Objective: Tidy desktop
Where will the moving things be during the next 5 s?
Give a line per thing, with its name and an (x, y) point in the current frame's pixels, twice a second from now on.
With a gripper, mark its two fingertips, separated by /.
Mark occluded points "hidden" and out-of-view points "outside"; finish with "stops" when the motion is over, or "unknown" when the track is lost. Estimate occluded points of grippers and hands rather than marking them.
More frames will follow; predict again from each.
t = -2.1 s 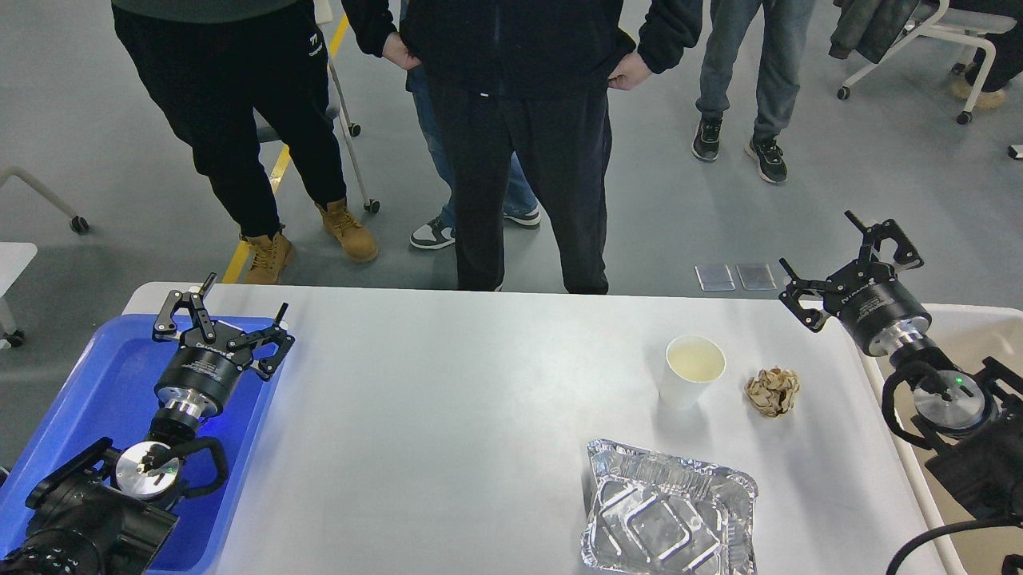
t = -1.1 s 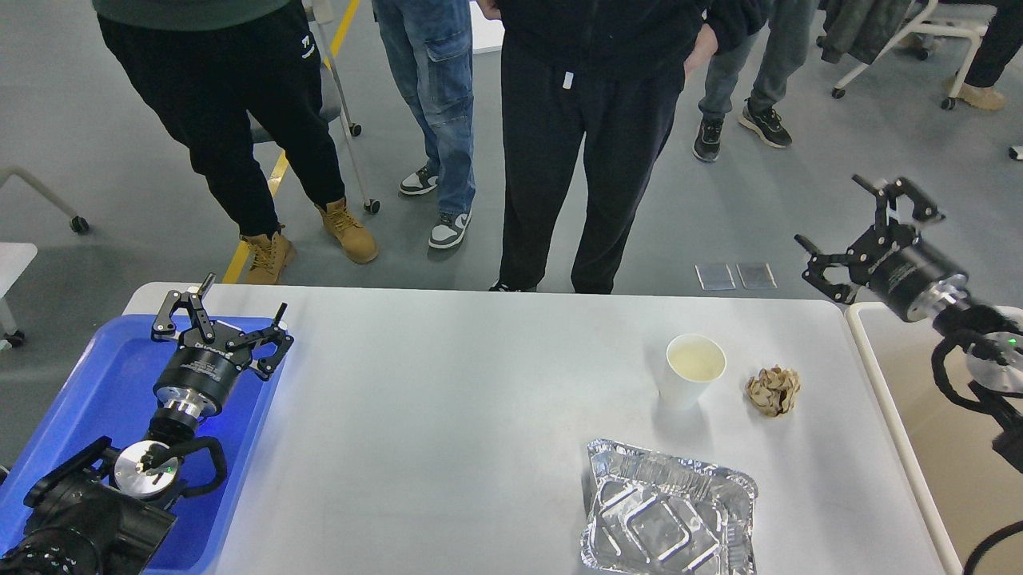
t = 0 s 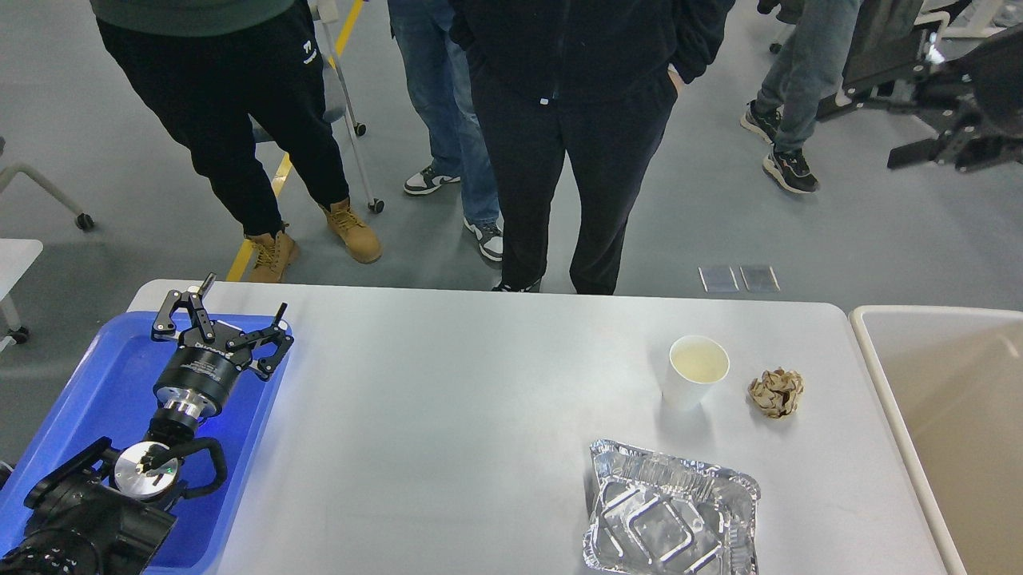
robot's right gripper: (802, 88)/(865, 133) (808, 119)/(887, 146) (781, 186)/(863, 196) (743, 235)/(826, 231) (752, 286)/(833, 274) (760, 308)/(841, 306) (732, 306)/(809, 301) (668, 274)/(736, 263) (641, 311)/(702, 302) (647, 343)/(706, 333) (665, 348)/(715, 340)

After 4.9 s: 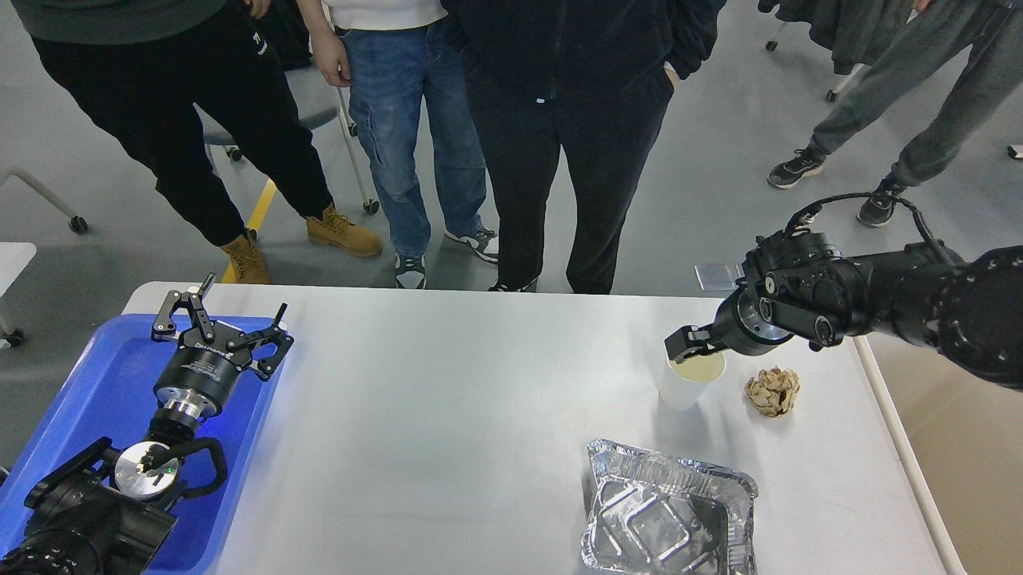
white paper cup: (691, 372) (689, 372) (703, 375) (713, 353) (750, 281) (830, 164) hidden hidden (1013, 351) (996, 391) (946, 460)
robot's right gripper: (658, 347)/(713, 338) (684, 355)/(713, 349) (705, 367)/(705, 367) (704, 344)/(704, 344) (746, 261)/(746, 261) (805, 122)/(805, 122) outside outside outside outside outside

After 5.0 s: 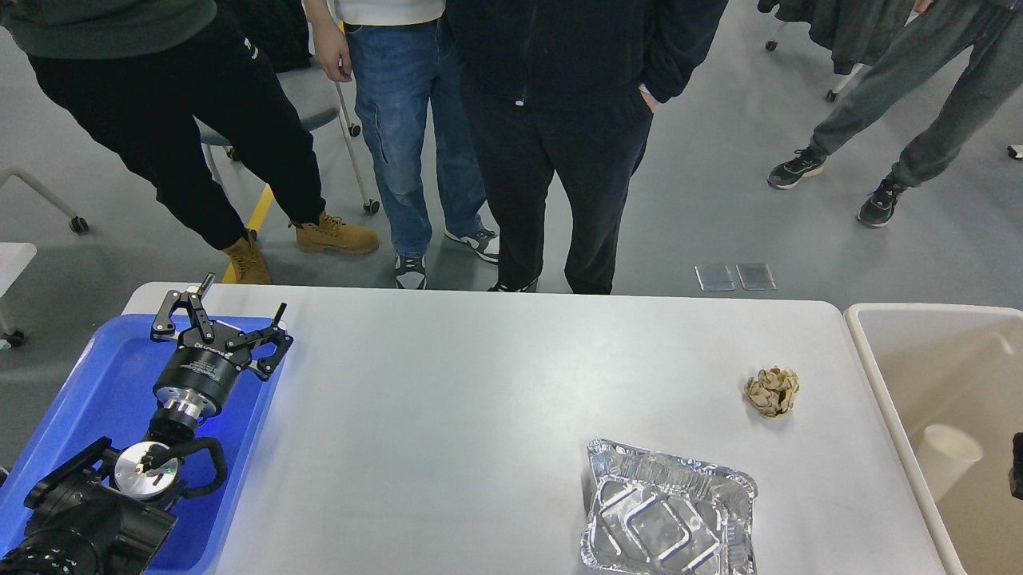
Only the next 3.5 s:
robot's right gripper: outside outside/(1003, 367) (979, 91)/(956, 171) (850, 16)/(884, 83) (753, 81)/(830, 92) (734, 197)/(817, 176) (768, 278)/(853, 258) (775, 328)/(862, 312)

